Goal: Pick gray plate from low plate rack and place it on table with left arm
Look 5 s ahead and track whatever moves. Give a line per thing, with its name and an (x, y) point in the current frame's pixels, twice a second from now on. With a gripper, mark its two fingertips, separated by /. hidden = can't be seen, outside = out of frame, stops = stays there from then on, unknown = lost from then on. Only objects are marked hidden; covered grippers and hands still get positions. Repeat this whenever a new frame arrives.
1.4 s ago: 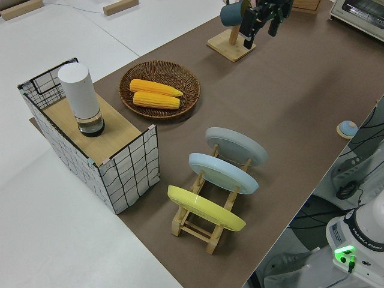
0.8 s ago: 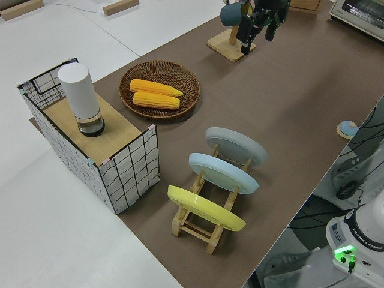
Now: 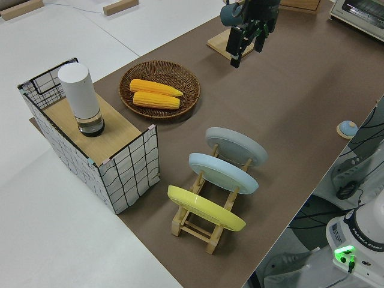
gray plate: (236, 147) (236, 147) (236, 147) (236, 147) (237, 146) (238, 142) (237, 133) (237, 125) (244, 114) (258, 100) (272, 87)
robot's left gripper: (253, 54)/(233, 69) (249, 81)/(229, 99) (251, 109)/(231, 128) (248, 125)/(229, 144) (245, 130)/(228, 147) (237, 139)/(235, 142) (237, 139)/(234, 141) (233, 130)/(231, 132) (241, 105)/(238, 108) (253, 94)/(251, 97) (270, 81)/(269, 84)

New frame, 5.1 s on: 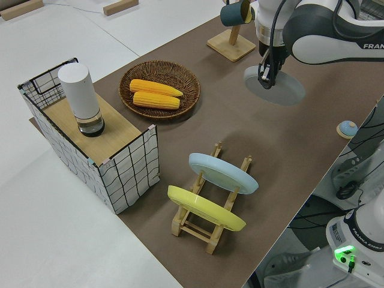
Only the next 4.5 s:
gray plate: (274, 85) (275, 91) (277, 97) (276, 105) (276, 110) (276, 112) (276, 114) (276, 116) stops
robot's left gripper: (271, 82)/(270, 85) (274, 87)/(273, 90) (274, 94)/(272, 97) (273, 106)/(271, 109) (270, 112)/(268, 115) (268, 115)/(266, 118) (270, 119)/(267, 124) (275, 115)/(262, 134) (269, 111)/(254, 129) (259, 86)/(241, 102)

